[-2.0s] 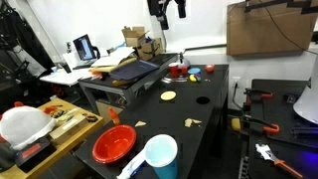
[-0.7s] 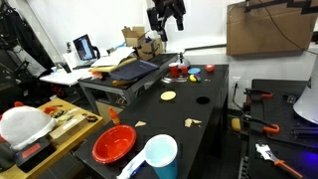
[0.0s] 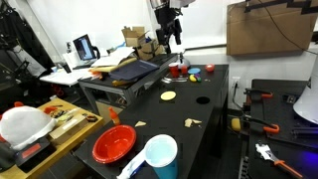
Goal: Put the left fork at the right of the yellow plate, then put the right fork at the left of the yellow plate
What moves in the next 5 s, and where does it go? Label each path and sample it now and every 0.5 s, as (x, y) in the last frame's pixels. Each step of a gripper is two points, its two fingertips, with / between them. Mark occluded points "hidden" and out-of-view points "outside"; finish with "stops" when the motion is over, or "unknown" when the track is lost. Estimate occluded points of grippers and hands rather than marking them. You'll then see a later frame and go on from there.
silver fork: (173, 81) (173, 81) (173, 81) (173, 81) (173, 81) (173, 81) (173, 81) (173, 81) (173, 81) (170, 80) (170, 75)
gripper: (178, 45)/(169, 53) (180, 49)/(173, 56) (177, 53)/(173, 60) (175, 58)/(171, 66) (175, 64)/(172, 71) (173, 69)/(169, 75) (173, 76)/(169, 82) (175, 79)/(172, 84) (176, 81)/(174, 84) (172, 80)/(171, 81) (170, 74)/(170, 74)

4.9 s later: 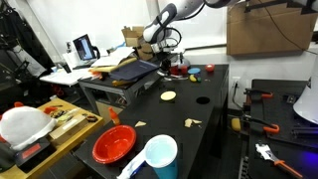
silver fork: (169, 75) (173, 75) (174, 79) (175, 83) (175, 88) (174, 91) stops
gripper: (170, 75)/(169, 75) (174, 74)/(173, 75) (177, 83)/(176, 83) (178, 87)/(177, 87) (177, 87)/(176, 87) (173, 83)/(170, 86) (173, 72)/(167, 78) (178, 70)/(173, 75) (177, 68)/(171, 73) (176, 70)/(171, 75) (177, 74)/(172, 79)

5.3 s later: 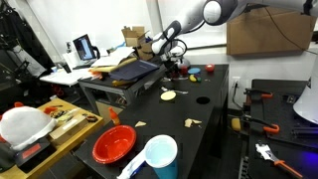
silver fork: (175, 79) (175, 79) (174, 80) (169, 75) (163, 71) (162, 74) (165, 84) (167, 91) (167, 96) (164, 99) (162, 100)
gripper: (178, 77)/(173, 82) (177, 78)/(174, 81) (175, 80)/(174, 80) (171, 74)/(170, 75) (164, 70)/(163, 70) (162, 73)/(161, 74) (166, 83)/(166, 84) (168, 92)/(167, 92) (167, 95)/(166, 96) (165, 99)/(165, 100) (161, 99)/(161, 100)

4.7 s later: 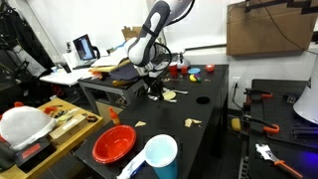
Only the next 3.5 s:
gripper: (162, 99)/(162, 100) (162, 100)/(162, 101) (164, 101)/(163, 102) (165, 94)/(159, 100) (162, 74)/(153, 81) (165, 60)/(156, 67) (169, 54)/(159, 62) (171, 48)/(159, 57)

